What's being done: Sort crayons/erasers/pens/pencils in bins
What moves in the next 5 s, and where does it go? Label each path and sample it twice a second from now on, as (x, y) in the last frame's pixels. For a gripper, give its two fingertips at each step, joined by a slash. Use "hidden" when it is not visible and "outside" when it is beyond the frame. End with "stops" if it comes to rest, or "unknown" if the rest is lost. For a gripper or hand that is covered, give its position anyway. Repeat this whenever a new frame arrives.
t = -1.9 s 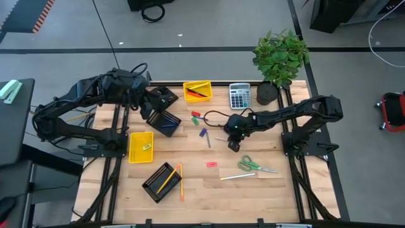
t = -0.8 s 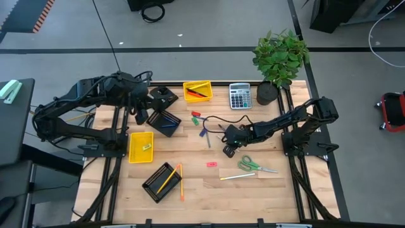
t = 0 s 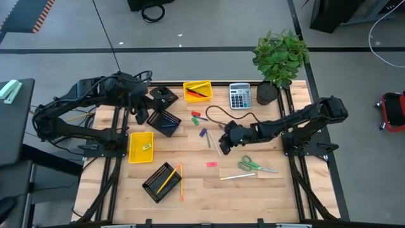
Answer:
gray crayon: (208, 140) (208, 140) (208, 140) (208, 140) (208, 140) (208, 140) (208, 140) hidden hidden hidden (199, 142)
robot's left gripper: (154, 101)/(156, 105) (162, 93)/(164, 97) (187, 107)/(188, 111) (212, 132)/(210, 136) (213, 142)/(212, 143) (214, 141)/(212, 144) (217, 142)/(216, 144) (216, 143)/(215, 145) (217, 145)/(215, 148) (219, 145)/(217, 148) (220, 149)/(219, 150)
robot's right gripper: (219, 141)/(220, 140) (223, 152)/(226, 148) (223, 149)/(226, 147) (232, 139)/(234, 137) (237, 159)/(238, 158) (236, 157)/(237, 156) (236, 158)/(237, 157) (237, 161)/(237, 160) (237, 164)/(238, 163) (238, 164)/(238, 162) (237, 158)/(237, 157)

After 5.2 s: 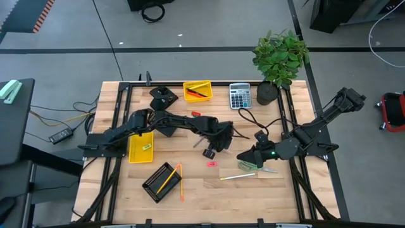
pale pink pencil: (220, 146) (218, 117) (218, 115) stops
robot's left gripper: (222, 146)/(221, 147) (218, 115)/(218, 115) (207, 89)/(207, 90) (216, 102)/(216, 106) (212, 107)/(215, 113) (213, 107)/(216, 113) (213, 107)/(215, 112) (212, 110)/(212, 111) (215, 113)/(215, 113) (211, 104)/(212, 105) (204, 94)/(205, 95)
robot's right gripper: (237, 157)/(238, 155) (238, 130)/(239, 128) (236, 121)/(238, 119) (233, 123)/(235, 123) (232, 130)/(234, 129) (232, 135)/(234, 133) (232, 135)/(234, 134) (232, 135)/(234, 134) (232, 135)/(234, 134) (232, 135)/(233, 133) (232, 117)/(233, 113)

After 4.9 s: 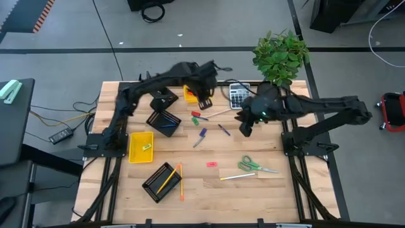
robot's left gripper: (206, 97)/(207, 99) (178, 94)/(179, 95) (147, 95)/(147, 95) (145, 98)/(146, 99) (145, 99)/(145, 100) (144, 102)/(145, 102) (147, 102)/(147, 102) stops
robot's right gripper: (235, 118)/(237, 114) (226, 116)/(227, 112) (223, 114)/(223, 110) (225, 110)/(225, 106) (227, 114)/(228, 110) (226, 118)/(227, 114) (227, 121)/(227, 119) (223, 112)/(223, 111) (213, 110)/(213, 109) (213, 119)/(214, 114) (213, 120)/(213, 117)

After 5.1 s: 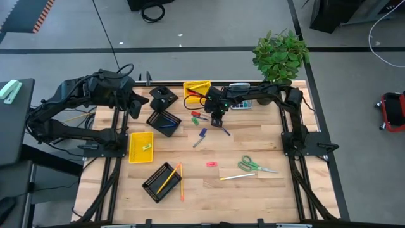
robot's left gripper: (149, 100)/(149, 101) (148, 104)/(149, 105) (148, 105)/(149, 106) (145, 105)/(145, 106) (145, 106)/(145, 106) (144, 107)/(144, 107) (141, 108)/(142, 109) (141, 108)/(141, 109) (141, 108)/(141, 109) (140, 109)/(141, 109) (143, 106)/(143, 106)
robot's right gripper: (213, 120)/(213, 118) (212, 118)/(212, 118) (203, 102)/(203, 102) (203, 101)/(205, 99) (211, 121)/(216, 119) (208, 124)/(213, 122) (207, 127)/(212, 125) stops

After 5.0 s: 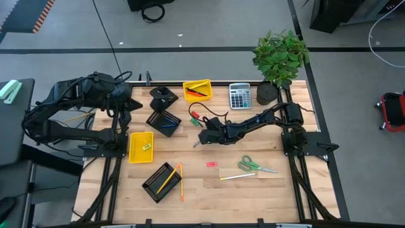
pale pink pencil: (209, 124) (209, 124) (209, 125) (209, 125) (207, 107) (205, 91) (200, 88) (199, 91) (200, 92) stops
robot's left gripper: (143, 106)/(143, 106) (144, 105)/(144, 106) (145, 105)/(146, 106) (146, 104)/(146, 105) (151, 101)/(152, 101) (157, 102)/(158, 102) (158, 100)/(158, 101) (159, 106)/(160, 106) (160, 109)/(160, 110) (163, 112)/(163, 113) (161, 118)/(161, 119)
robot's right gripper: (208, 129)/(213, 127) (210, 131)/(214, 129) (212, 130)/(214, 130) (211, 130)/(212, 129) (207, 109)/(209, 108) (206, 92)/(207, 90) (200, 87)/(201, 86) (200, 92)/(201, 91) (200, 93)/(201, 92) (200, 94)/(203, 91) (196, 96)/(200, 93)

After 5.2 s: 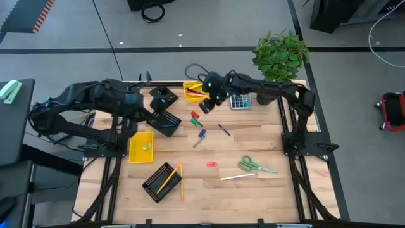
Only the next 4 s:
robot's left gripper: (155, 118)/(155, 118) (140, 116)/(140, 118) (139, 118)/(139, 119) (139, 119)/(139, 119) (145, 112)/(145, 112) (147, 104)/(147, 105) (147, 105)/(148, 107) stops
robot's right gripper: (204, 108)/(209, 105) (201, 138)/(206, 136) (205, 156)/(210, 153) (197, 154)/(201, 148) (200, 134)/(203, 128) (213, 158)/(214, 152) (225, 183)/(225, 176) (220, 181)/(220, 173) (226, 182)/(226, 174)

